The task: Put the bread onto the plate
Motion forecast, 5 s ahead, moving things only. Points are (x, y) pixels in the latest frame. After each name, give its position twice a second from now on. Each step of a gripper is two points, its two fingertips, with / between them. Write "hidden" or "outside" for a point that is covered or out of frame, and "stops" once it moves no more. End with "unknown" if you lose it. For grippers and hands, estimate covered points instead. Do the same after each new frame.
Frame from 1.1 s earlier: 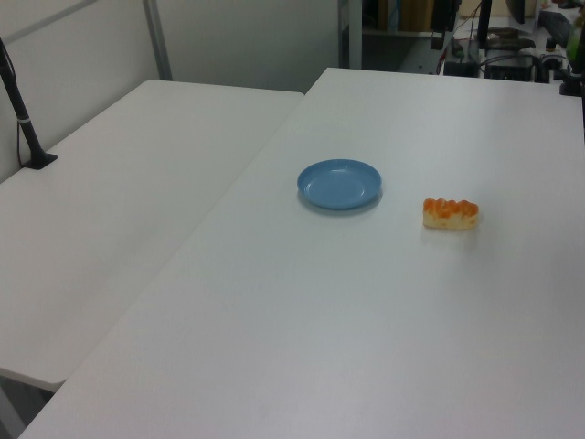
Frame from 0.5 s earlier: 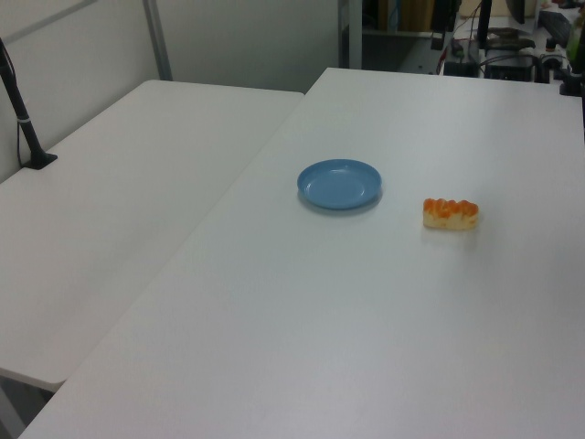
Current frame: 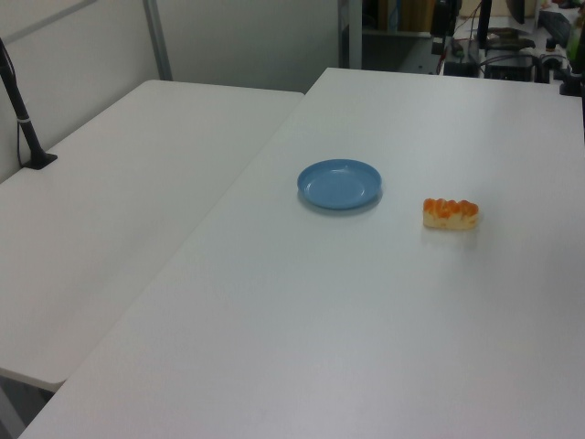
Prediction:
bread with orange top: (451, 214) (451, 214) (451, 214) (451, 214) (451, 214) (451, 214) (451, 214) (451, 216) (446, 214) (424, 189) (387, 150)
gripper: (448, 37)/(438, 55) (447, 39)/(438, 57) (453, 41)/(445, 60) (483, 51)/(479, 69) (480, 87)/(480, 107) (475, 141)/(477, 162) (453, 184)/(455, 206) (448, 207)/(449, 230) (446, 213)/(445, 221) (428, 182)/(427, 184) (385, 147)/(383, 149)

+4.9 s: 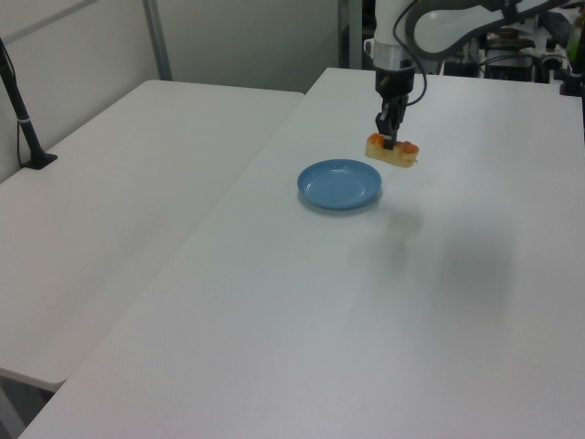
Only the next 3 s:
bread with orange top: (392, 150) (360, 150) (340, 181) stops
gripper: (390, 147)/(388, 149) (360, 146)/(357, 147) (340, 176)/(337, 178) (340, 174)/(327, 182) (360, 112)/(333, 126) (427, 45)/(401, 61) (450, 34)/(434, 51)

